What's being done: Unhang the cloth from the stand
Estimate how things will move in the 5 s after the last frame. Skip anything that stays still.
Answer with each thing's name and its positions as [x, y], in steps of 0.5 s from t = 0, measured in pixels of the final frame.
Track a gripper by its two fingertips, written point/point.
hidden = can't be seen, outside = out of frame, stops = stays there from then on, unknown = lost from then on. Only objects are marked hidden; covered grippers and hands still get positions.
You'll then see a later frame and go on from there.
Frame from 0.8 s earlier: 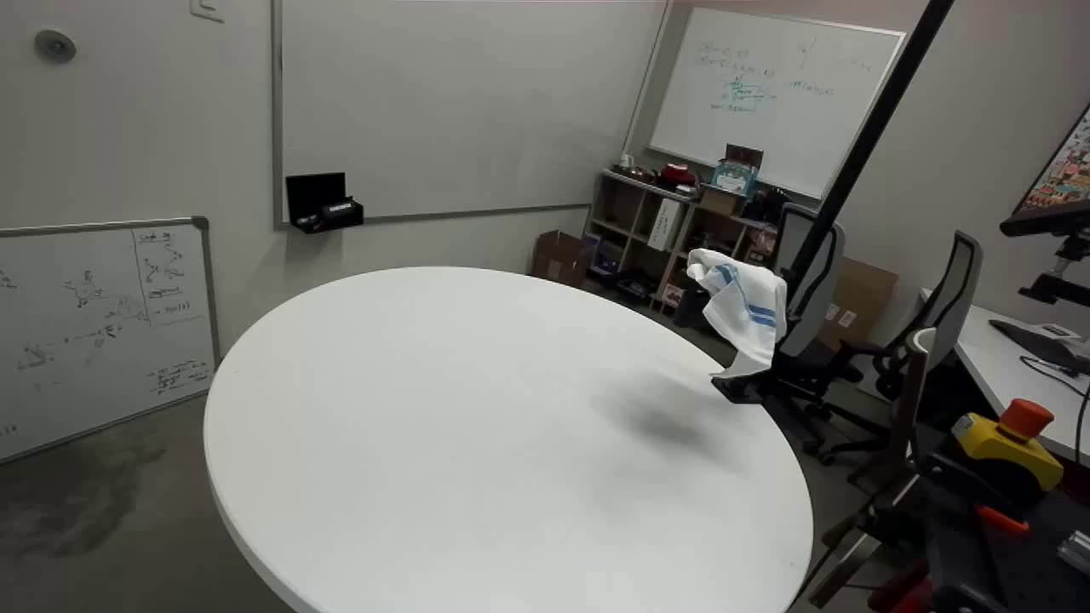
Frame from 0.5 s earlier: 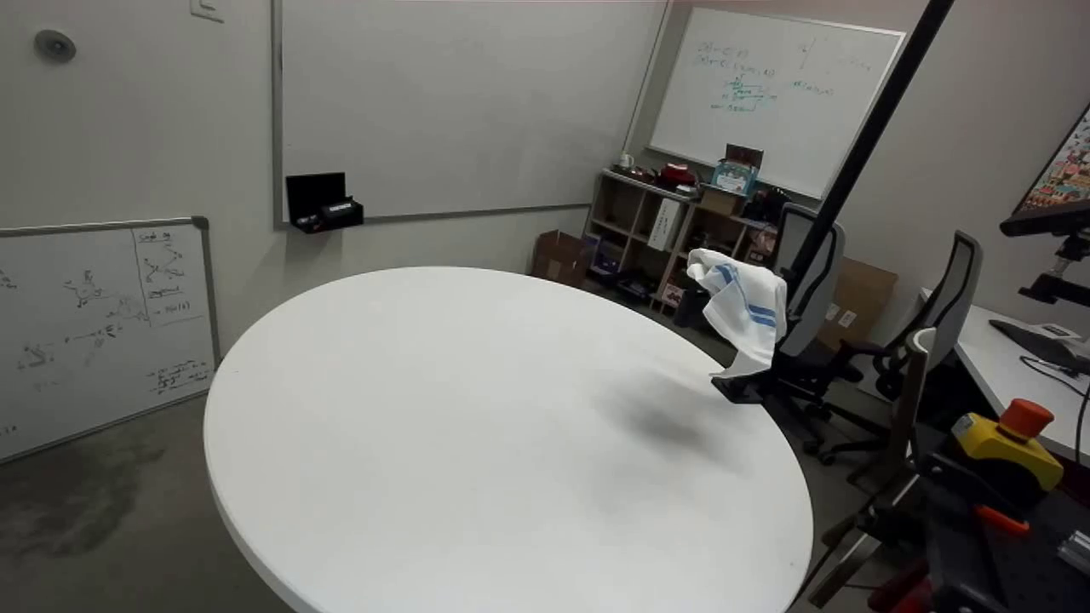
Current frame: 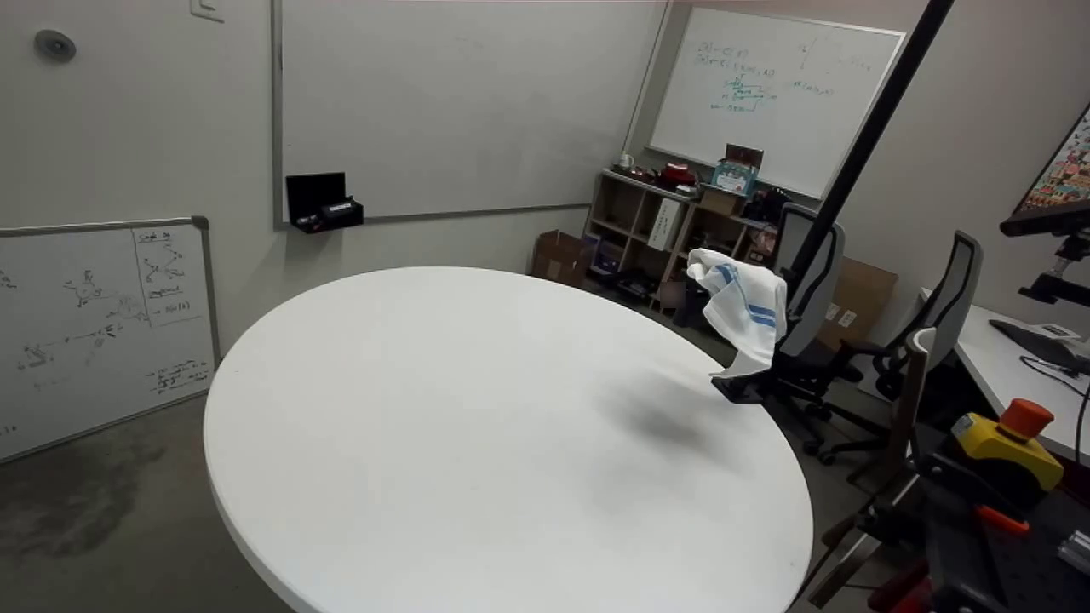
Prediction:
gripper: outside outside outside outside [820, 54]/[766, 51] [828, 123]/[775, 126] [820, 141]/[770, 149] [818, 141]/[769, 150] [785, 154]/[740, 160] [771, 191]/[728, 198] [760, 213]/[718, 222]

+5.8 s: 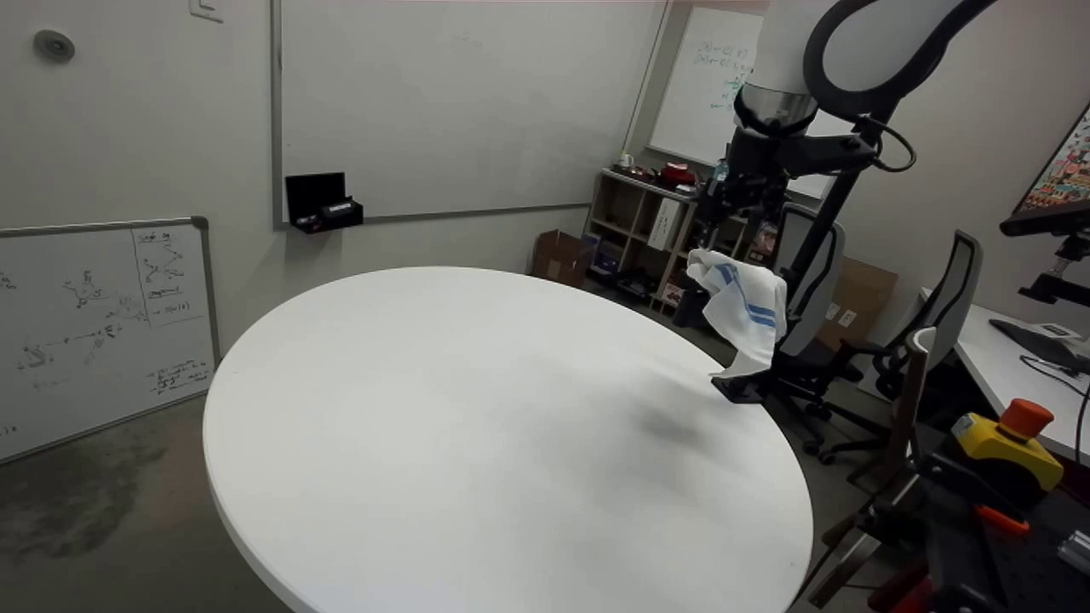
white cloth with blue stripes: [743, 305] [744, 306] [748, 308] [746, 301] [727, 248] [732, 233] [758, 254] [796, 293] [700, 450] [690, 471] [680, 492]
gripper: [745, 240]/[705, 249] [743, 254]/[709, 263] [732, 266]/[721, 269] [727, 261]/[726, 262] [730, 189]/[728, 188] [750, 152]/[749, 152] [767, 172]/[766, 172] [795, 192]/[795, 193] [792, 224]/[792, 234] [789, 224]/[787, 249] [784, 212]/[778, 238]

